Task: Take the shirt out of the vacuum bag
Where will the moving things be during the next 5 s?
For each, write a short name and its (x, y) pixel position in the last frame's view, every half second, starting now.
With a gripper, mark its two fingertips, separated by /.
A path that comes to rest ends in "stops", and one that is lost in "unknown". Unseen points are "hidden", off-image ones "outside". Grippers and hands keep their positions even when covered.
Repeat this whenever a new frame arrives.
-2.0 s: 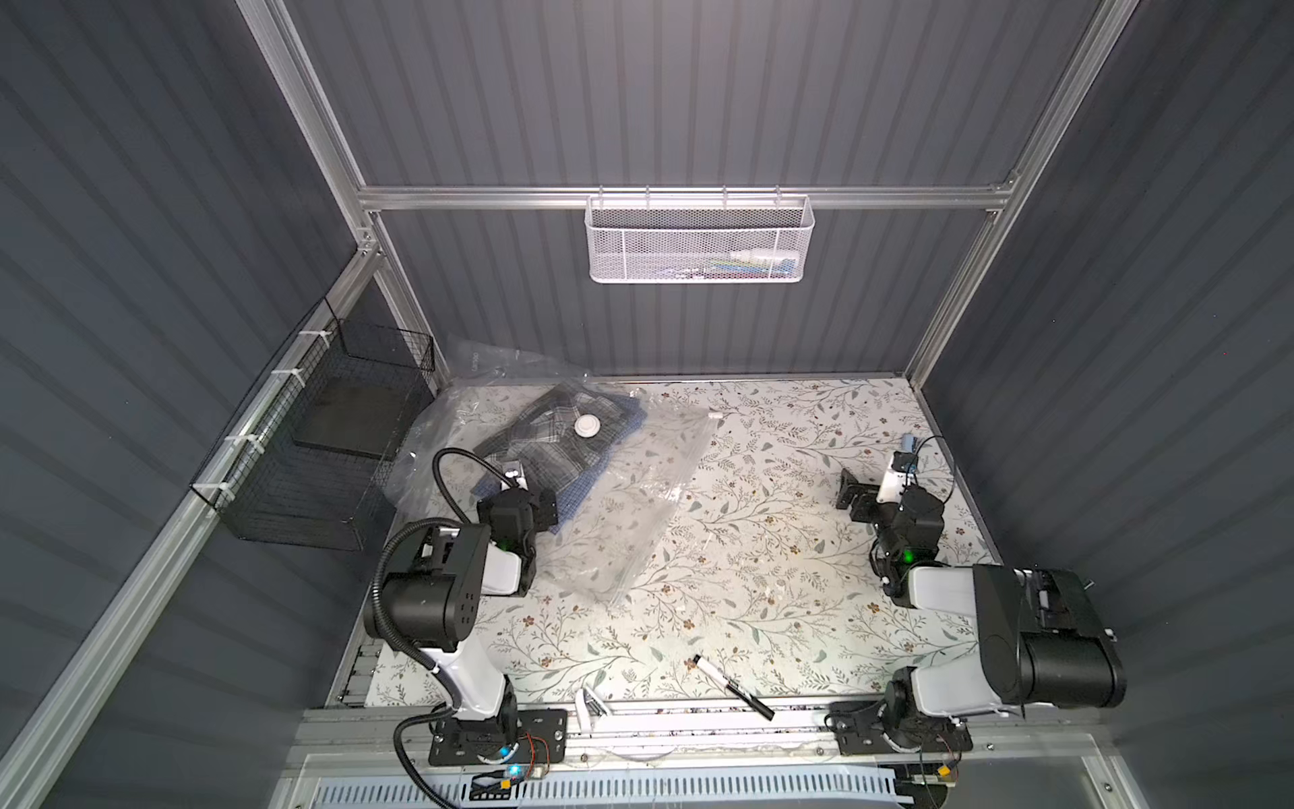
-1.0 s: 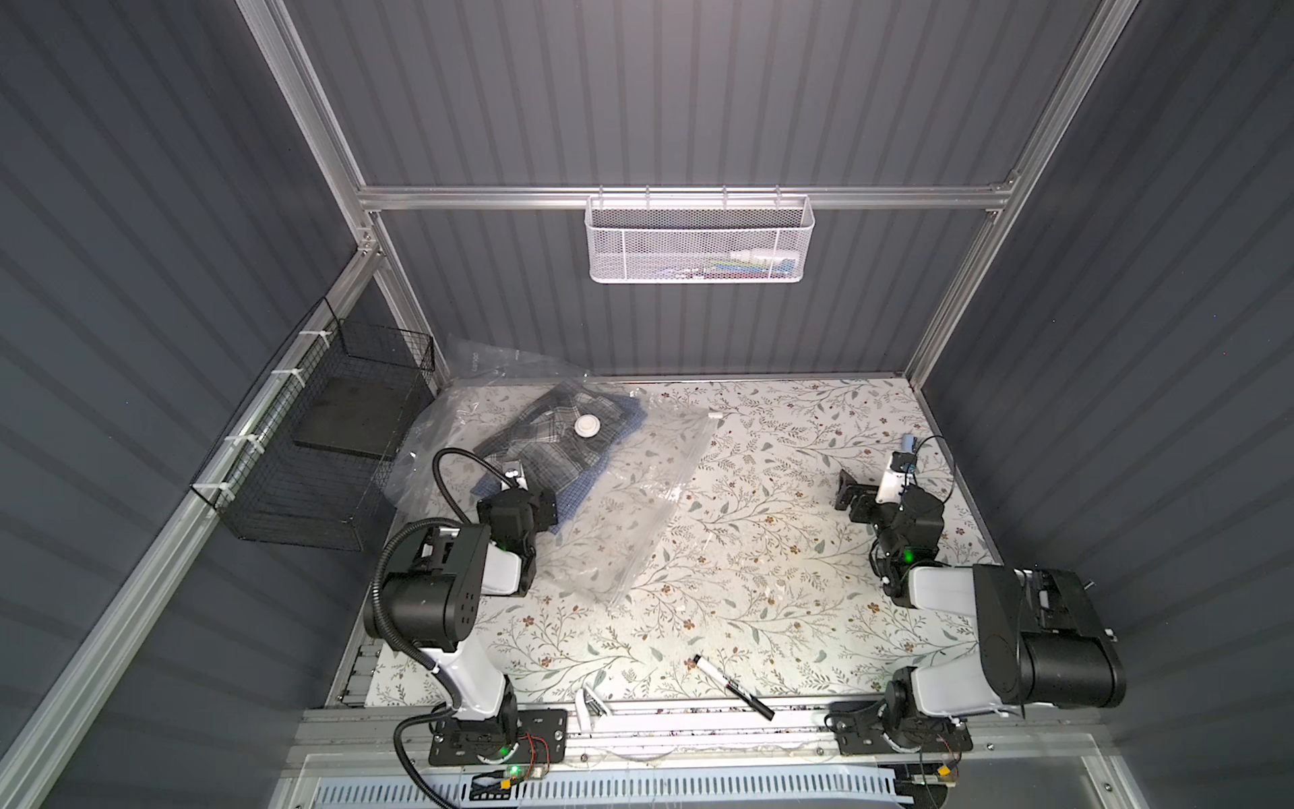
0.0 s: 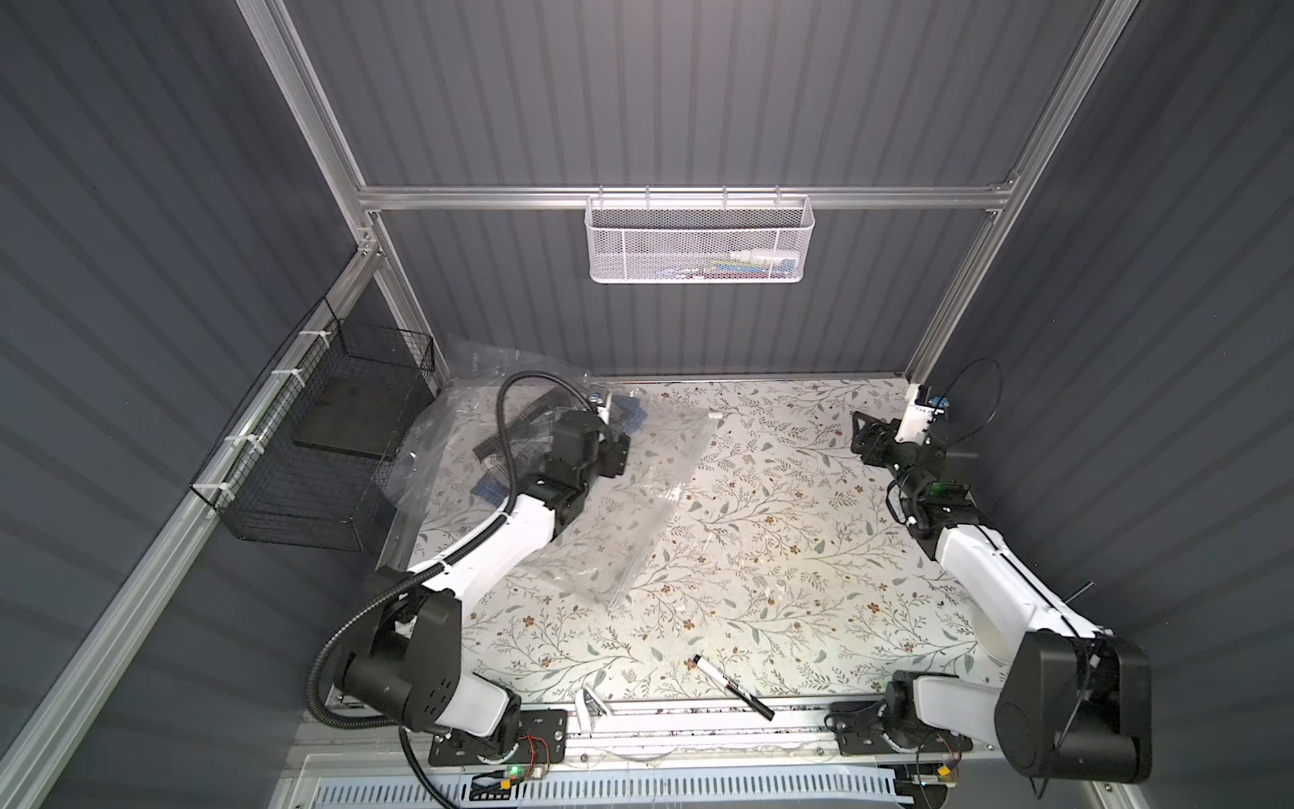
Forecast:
robot's left gripper: (580, 426)/(620, 435) (642, 490)/(675, 523) (630, 509)/(656, 543) (632, 515)/(641, 526) (636, 494)/(636, 494) (633, 475)/(633, 475) (632, 466)/(632, 466) stops
robot's right gripper: (855, 415)/(889, 420) (813, 442)/(837, 446) (800, 453)/(823, 457) (795, 455)/(817, 460) (755, 462)/(771, 467) (690, 450)/(700, 455) (658, 445)/(668, 451) (619, 446)/(629, 452) (599, 446)/(609, 452) stops

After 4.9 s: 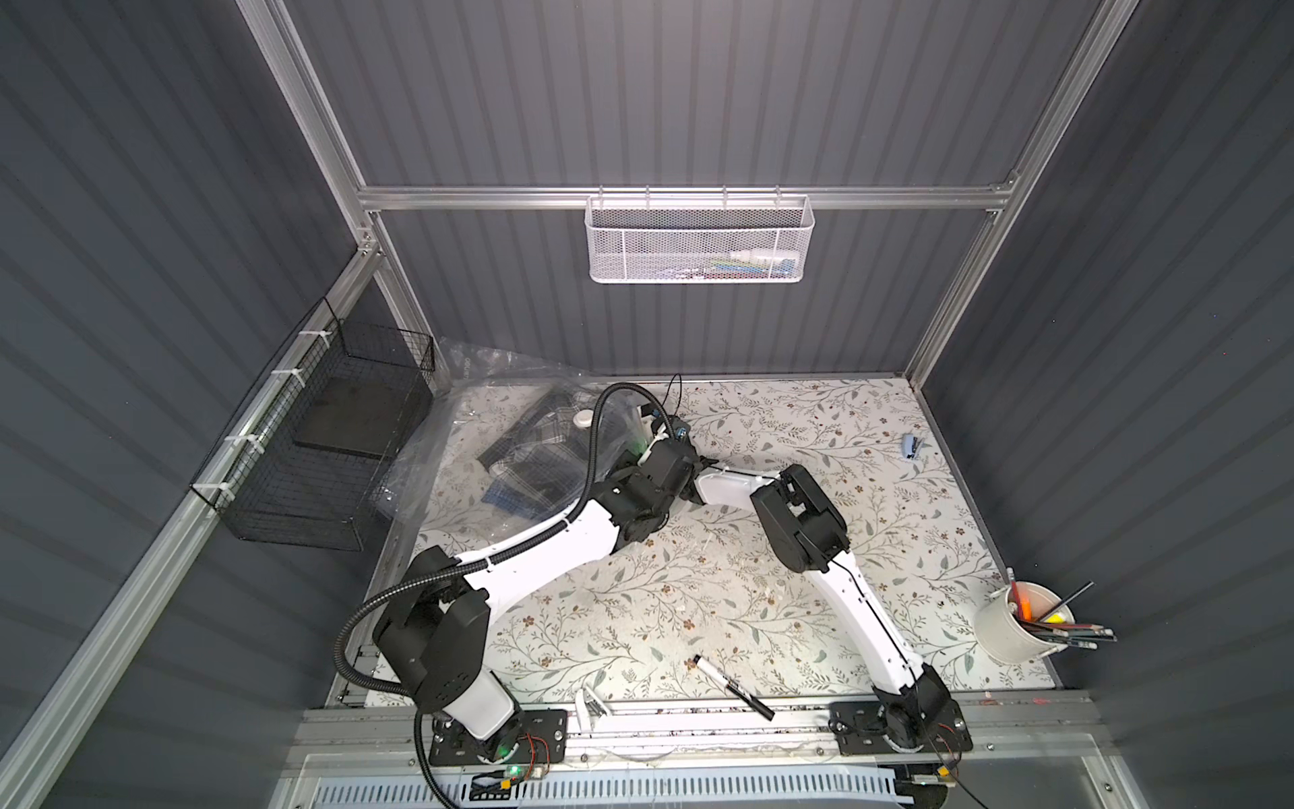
clear plastic vacuum bag: (536, 449) (533, 451) (535, 451) (548, 451) (562, 453) (569, 452) stops
dark grey plaid shirt: (552, 447) (552, 447) (559, 448) (581, 452) (608, 460) (618, 463) (620, 463) (634, 463) (642, 463) (625, 460) (619, 459)
blue checked shirt: (562, 459) (564, 461) (570, 463) (590, 468) (614, 475) (624, 479) (625, 479) (637, 485) (643, 488) (632, 481) (629, 479)
robot's left gripper: (639, 460)/(639, 460) (641, 465)/(641, 465) (642, 470)/(642, 470) (643, 472)/(643, 472) (642, 476)/(642, 476) (577, 445)/(625, 460) (537, 446)/(586, 450) (555, 457)/(595, 461) (557, 460)/(602, 465) (564, 406)/(613, 415) (511, 436)/(559, 437)
robot's right gripper: (596, 450)/(609, 456) (587, 442)/(598, 447) (599, 452)/(600, 452) (619, 447)/(619, 447) (652, 457)/(652, 458) (662, 461)/(662, 462) (662, 459)/(662, 460) (667, 447)/(667, 447) (673, 443)/(674, 443) (669, 460)/(669, 460) (664, 454)/(664, 454)

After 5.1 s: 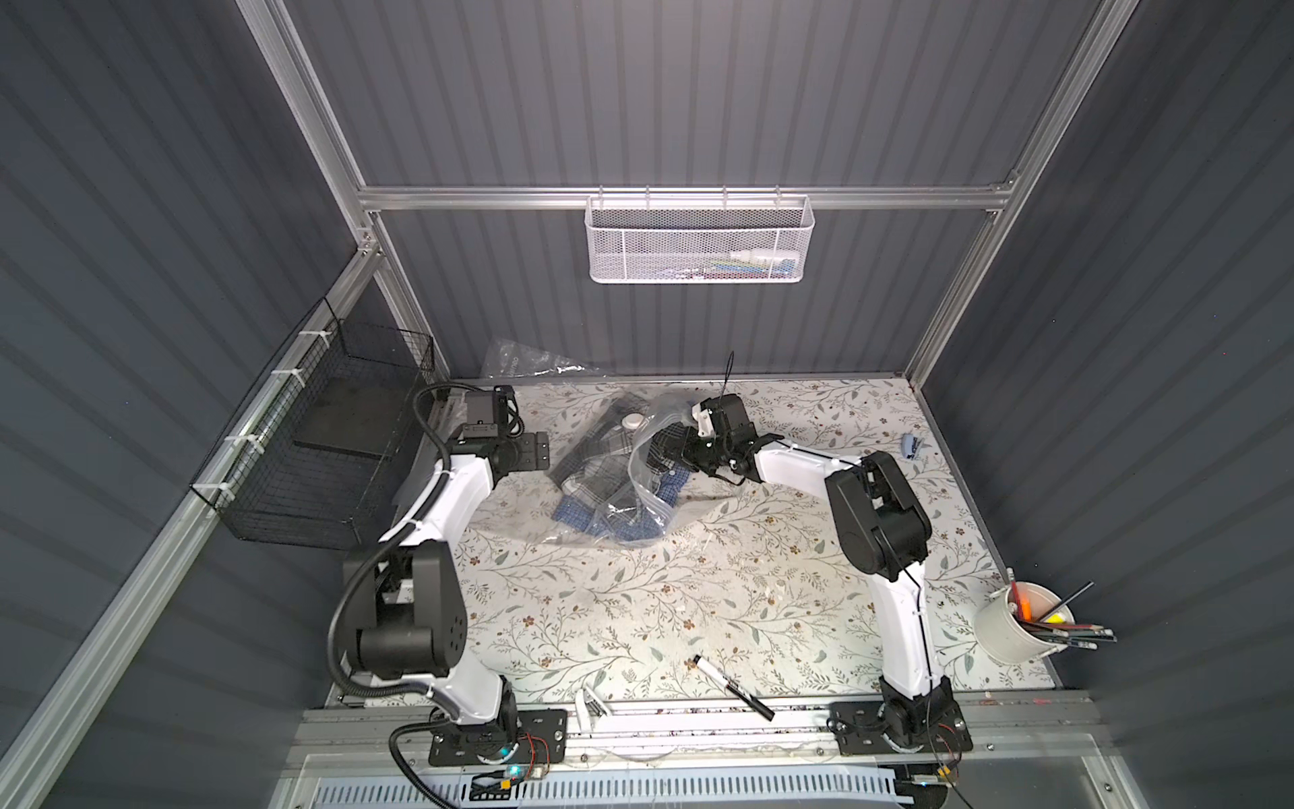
clear plastic vacuum bag: (576, 453) (578, 455) (583, 455) (588, 459) (588, 461) (590, 463) (595, 468) (596, 475) stops
dark grey plaid shirt: (619, 459) (620, 459) (637, 459) (653, 470) (651, 473) (666, 477) (701, 483) (759, 514) (808, 512) (837, 493) (839, 473)
robot's right gripper: (665, 454)/(665, 454) (666, 453)/(667, 454) (672, 440)/(672, 440) (696, 469)/(706, 474) (683, 476)/(695, 484) (701, 466)/(702, 466) (735, 473)/(735, 473) (791, 508)/(791, 508) (845, 509)/(846, 509) (868, 487)/(869, 488) (863, 466)/(868, 466)

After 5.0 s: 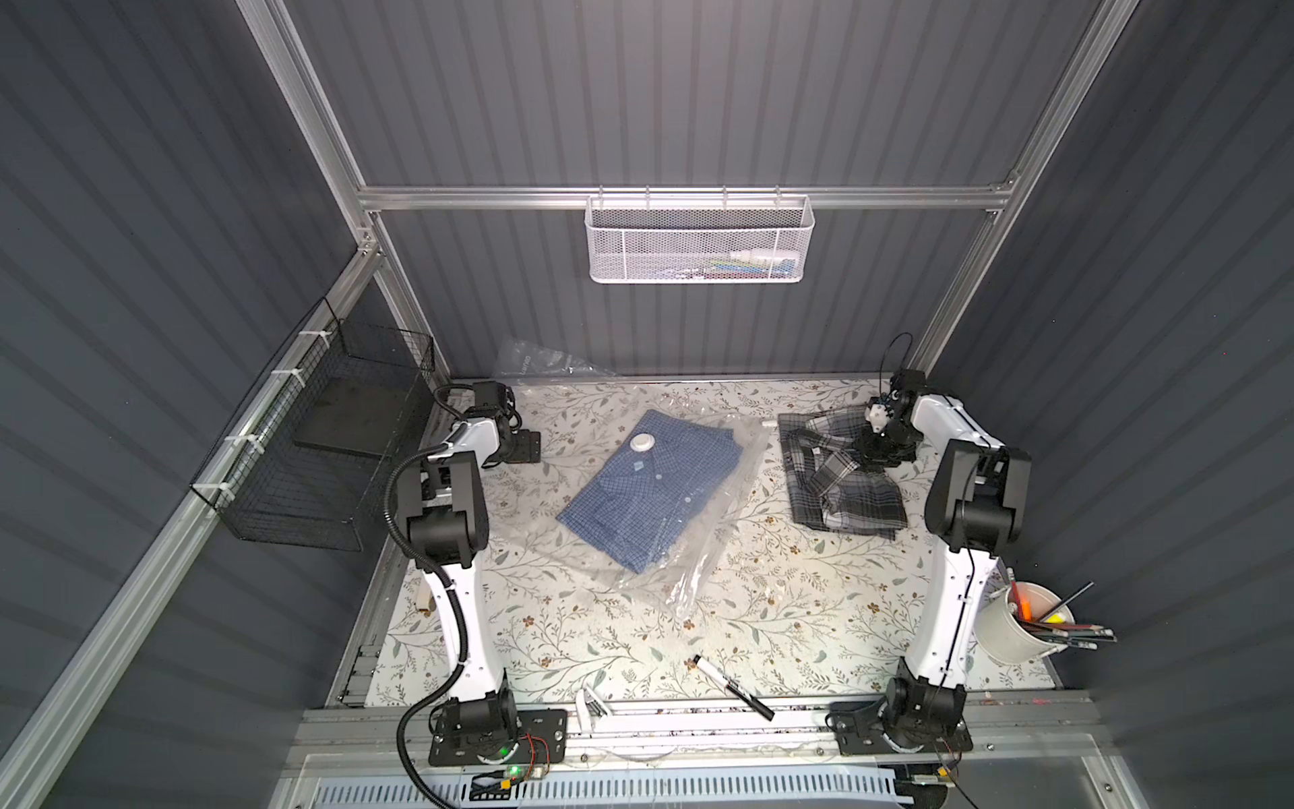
robot's left gripper: (494, 455)/(533, 454) (494, 456)/(533, 454) (495, 456)/(533, 454) (495, 455)/(534, 453) (488, 437)/(531, 436) (611, 420)/(654, 441) (696, 477)/(731, 514) (686, 489)/(714, 525) (694, 484)/(705, 496) (697, 480)/(698, 480) (697, 476)/(697, 477)
robot's right gripper: (863, 464)/(868, 464) (846, 445)/(866, 446) (860, 413)/(893, 415) (840, 428)/(862, 434) (843, 422)/(862, 431) (836, 415)/(855, 425) (816, 446)/(837, 462) (815, 446)/(834, 460) (771, 464)/(788, 476) (715, 479)/(727, 491) (699, 480)/(711, 493)

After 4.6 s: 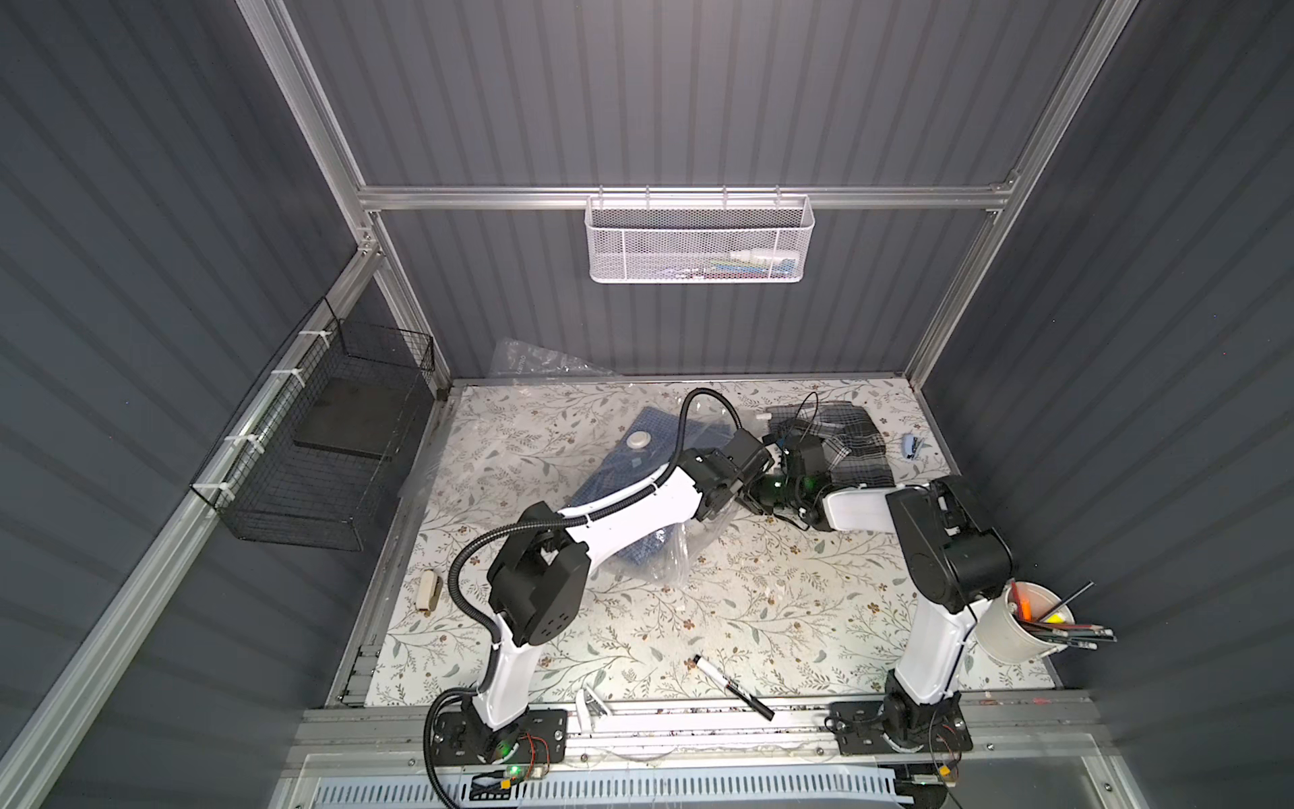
blue checked shirt: (647, 487) (646, 486) (645, 485) (646, 486) (657, 492) (661, 498) (658, 497) (656, 496) (669, 496) (679, 498) (687, 500)
robot's left gripper: (697, 478)/(698, 479) (697, 476)/(698, 477) (694, 476)/(694, 476) (690, 481)/(690, 481) (691, 482)/(691, 482) (683, 484)/(684, 484) (682, 483)/(682, 483) (675, 483)/(675, 483) (660, 492)/(660, 492) stops
robot's right gripper: (713, 480)/(725, 492) (696, 480)/(708, 492) (684, 475)/(691, 483) (687, 466)/(687, 466) (700, 463)/(700, 463) (696, 487)/(713, 502) (675, 508)/(688, 520) (681, 511)/(682, 511) (704, 495)/(705, 496) (722, 499)/(722, 499) (724, 471)/(724, 471)

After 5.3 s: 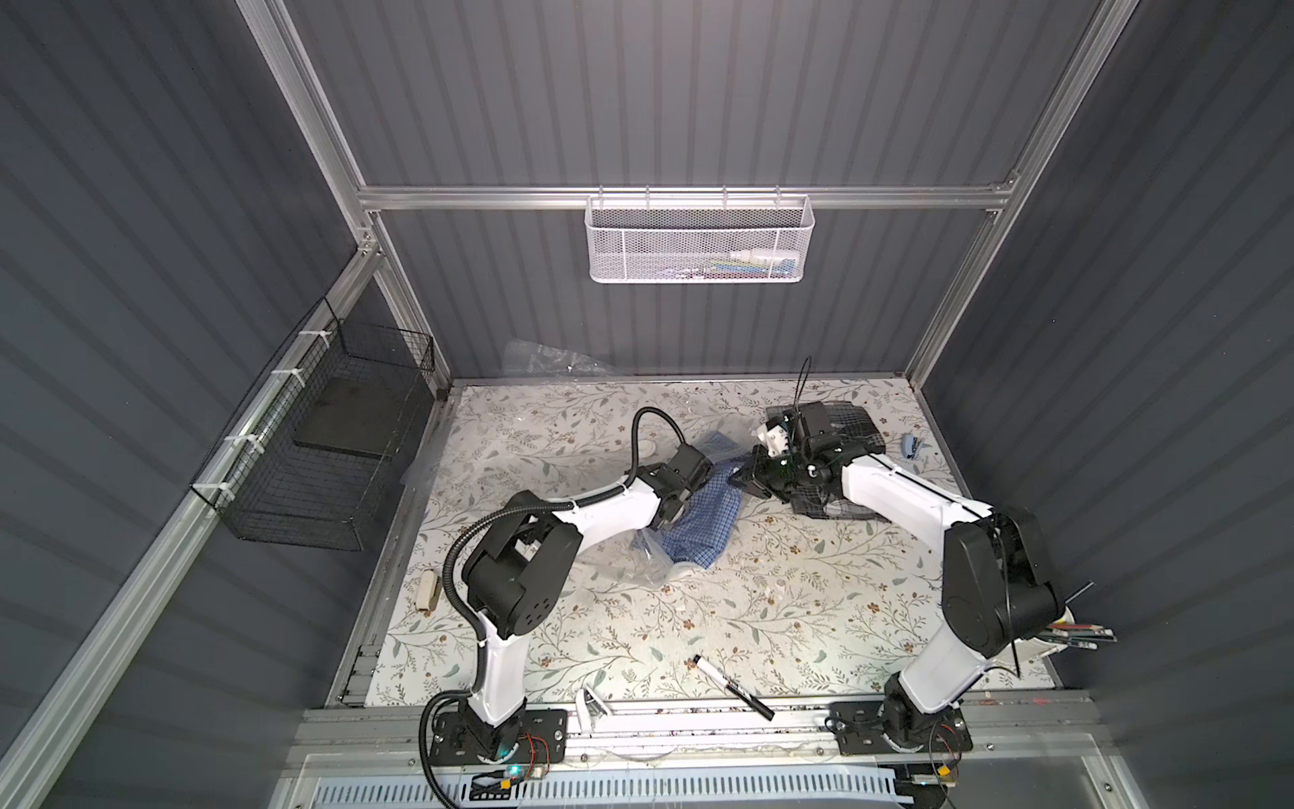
clear plastic vacuum bag: (580, 469) (564, 462) (553, 457) (550, 455) (550, 454) (553, 456) (566, 473) (566, 473) (576, 475) (589, 477) (598, 477)
blue checked shirt: (692, 502) (686, 516) (691, 525) (702, 529) (711, 536) (716, 543) (710, 546) (704, 542) (730, 524) (756, 516) (791, 491)
robot's left gripper: (650, 494)/(652, 495) (601, 488)/(602, 489) (581, 465)/(582, 466) (565, 466)/(567, 467) (561, 457)/(564, 458) (546, 438)/(577, 457) (550, 408)/(595, 430) (567, 443)/(612, 468) (571, 447)/(617, 470) (579, 456)/(623, 479) (583, 479)/(623, 498)
robot's right gripper: (729, 482)/(730, 482) (726, 518)/(726, 518) (726, 555)/(726, 555) (740, 558)/(741, 558) (754, 582)/(765, 588) (780, 543)/(804, 562) (762, 527)/(779, 545) (755, 513)/(760, 520) (774, 476)/(774, 476) (802, 466)/(802, 466) (824, 433)/(824, 433)

